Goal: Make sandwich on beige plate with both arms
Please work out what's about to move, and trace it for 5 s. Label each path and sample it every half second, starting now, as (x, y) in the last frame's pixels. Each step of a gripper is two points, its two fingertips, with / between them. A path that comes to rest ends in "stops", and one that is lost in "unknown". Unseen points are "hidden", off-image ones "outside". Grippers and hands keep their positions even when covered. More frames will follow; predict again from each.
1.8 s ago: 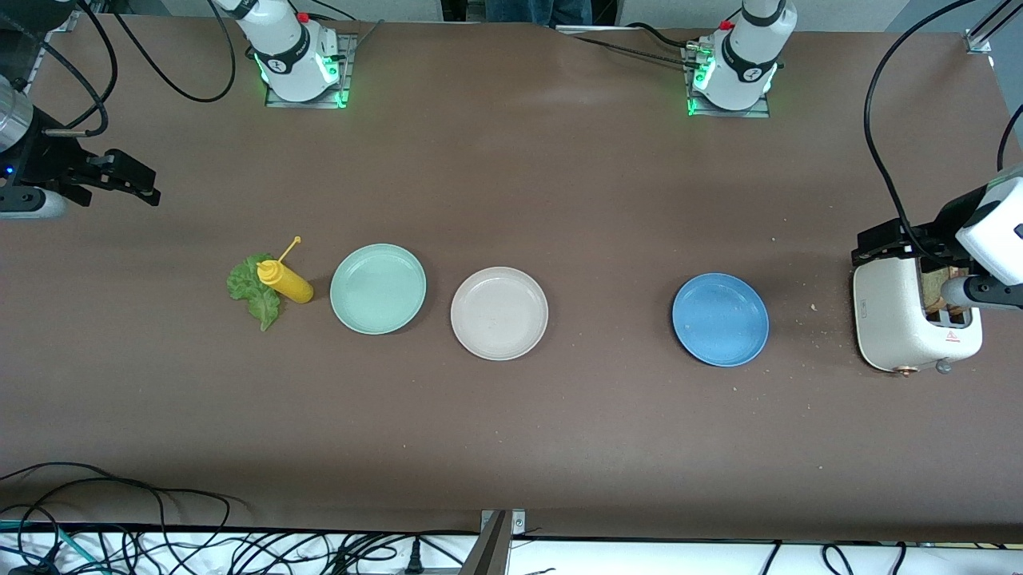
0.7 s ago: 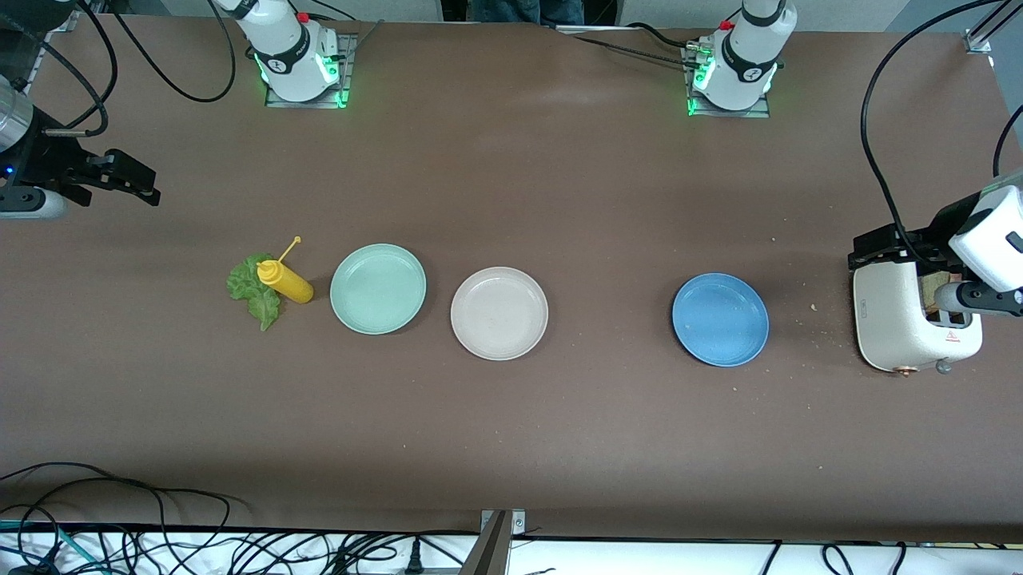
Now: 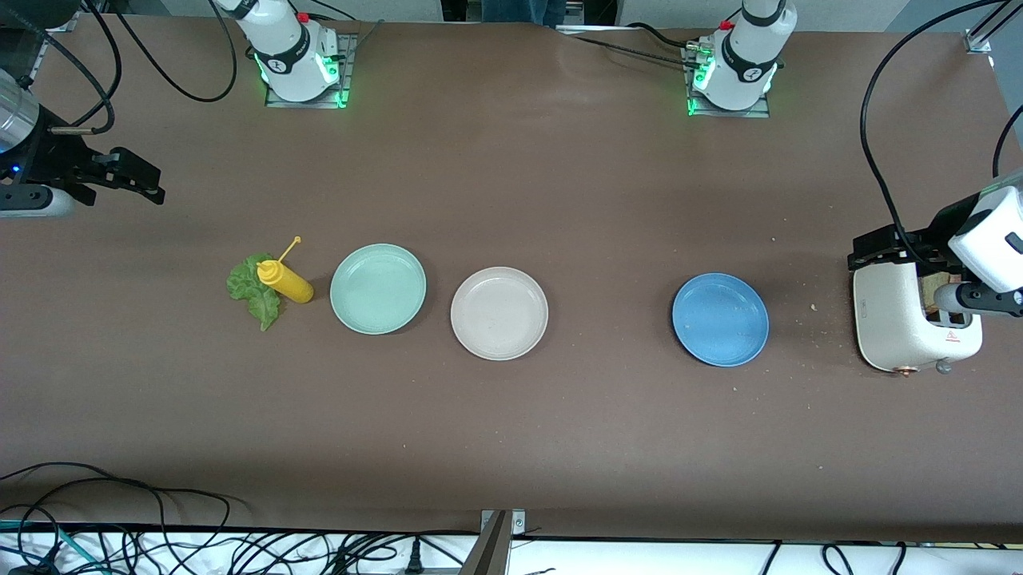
robot's left gripper: (852, 262)/(915, 269) (852, 262)/(915, 269) (851, 262)/(914, 269) (851, 263)/(913, 269) (851, 263)/(913, 269) (879, 277)/(938, 284) (923, 286)/(978, 291) (935, 276)/(989, 279) (924, 276)/(977, 278) (914, 275)/(965, 277) (908, 268)/(952, 269)

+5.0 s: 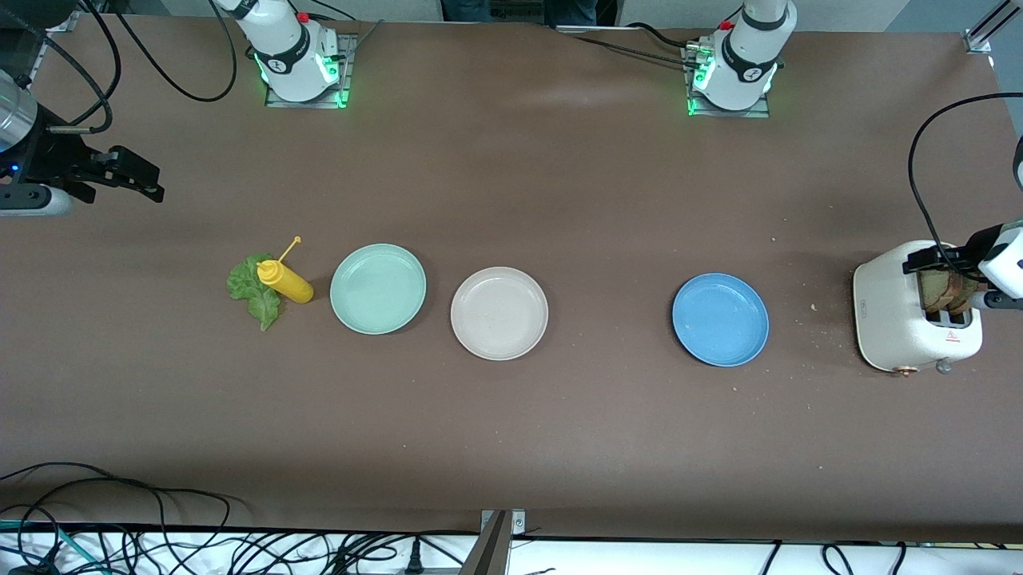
slice of bread: (938, 280) (939, 280) (941, 281) (943, 281) (868, 289) (714, 277) (630, 277) (565, 283) (532, 290) (513, 297) (493, 304)
robot's left gripper: (906, 269)/(952, 270) (929, 265)/(946, 267) (940, 264)/(946, 265) (947, 265)/(952, 266) (890, 266)/(895, 268) (737, 262)/(740, 264) (645, 265)/(648, 265) (583, 265)/(586, 265) (528, 284)/(531, 285) (506, 286)/(510, 286) (504, 290)/(507, 290)

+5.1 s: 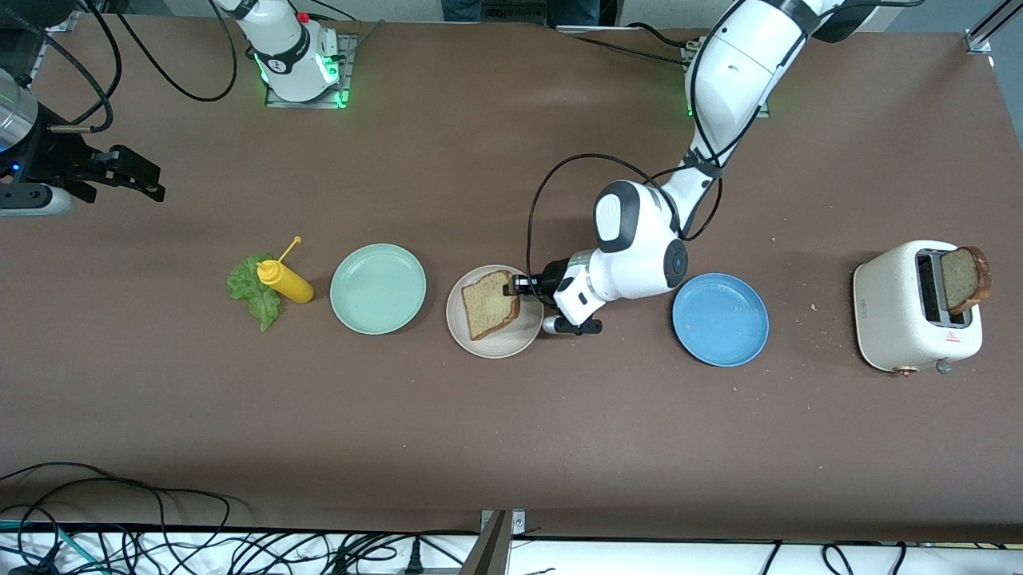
robot's left gripper: (504, 290)/(507, 290) (504, 293)/(524, 295) (513, 304)/(545, 307) (549, 316)/(585, 323) (628, 307)/(669, 315) (697, 300)/(743, 307) (748, 292)/(798, 298) (787, 274)/(844, 278) (832, 251)/(894, 252) (835, 243)/(898, 243) (829, 241)/(891, 241)
robot's right gripper: (96, 197)/(159, 196) (94, 197)/(157, 196) (94, 196)/(157, 195) (95, 194)/(158, 194) (113, 209)/(173, 209) (139, 241)/(193, 242) (177, 269)/(222, 272) (210, 286)/(247, 294) (232, 293)/(261, 300) (246, 299)/(251, 300) (237, 300)/(241, 301)

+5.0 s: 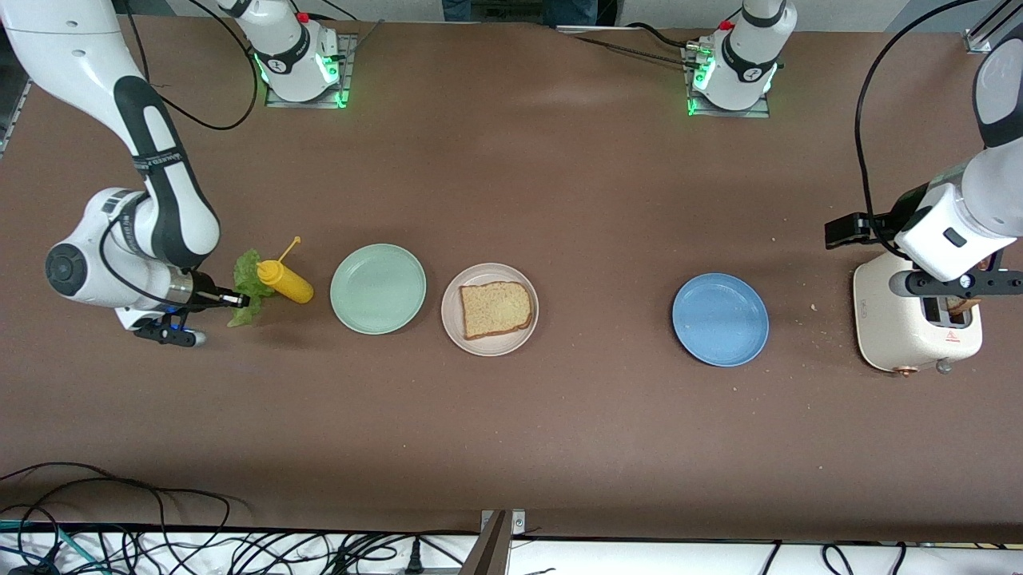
green lettuce leaf: (251, 286) (209, 275) (198, 262) (289, 258) (384, 268) (460, 287) (488, 296) (490, 304) (488, 311) stops
robot's left gripper: (830, 241)/(893, 241) (828, 227)/(890, 226) (844, 221)/(908, 225) (871, 222)/(937, 226) (874, 221)/(940, 228) (882, 228)/(948, 235) stops
robot's right gripper: (240, 300)/(244, 301) (198, 289)/(202, 290) (178, 278)/(182, 279) (275, 274)/(279, 275) (371, 285)/(375, 287) (452, 299)/(455, 301) (472, 305)/(475, 309) (461, 302)/(482, 321) (416, 300)/(451, 328) (330, 294)/(376, 314) (221, 272)/(274, 276)

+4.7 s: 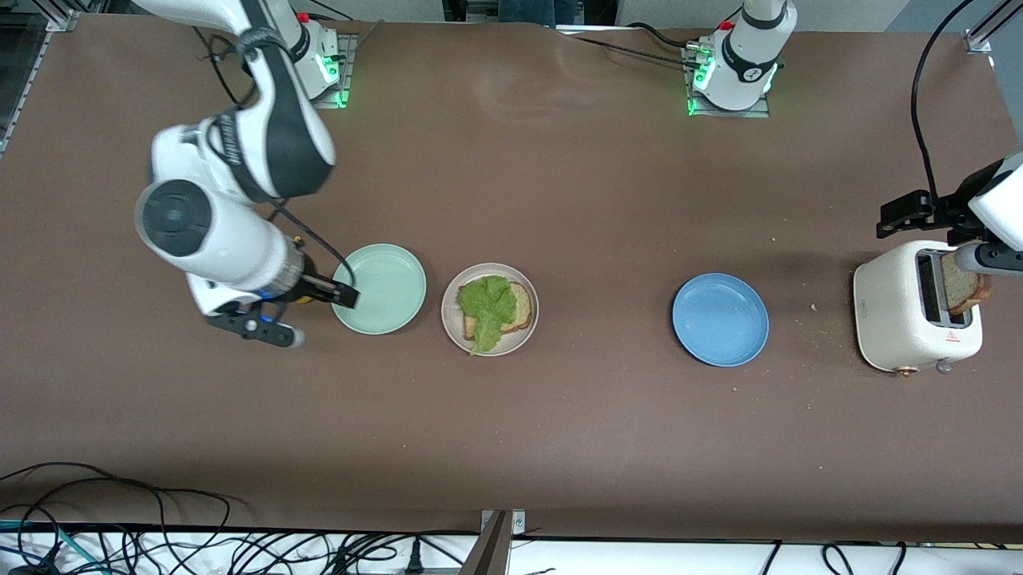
yellow mustard bottle: (284, 280) (284, 280) (284, 280) (284, 280) (284, 280) (284, 280) (284, 280) (285, 287) (285, 301) (286, 315) (302, 326)
robot's right gripper: (298, 286)/(347, 302) (192, 265)/(245, 264) (155, 261)/(197, 246) (171, 279)/(198, 247) (196, 291)/(213, 250) (235, 302)/(245, 261) (274, 304)/(280, 263) (292, 300)/(295, 264) (293, 293)/(294, 283) (285, 314)/(286, 307) (310, 327)/(311, 323)

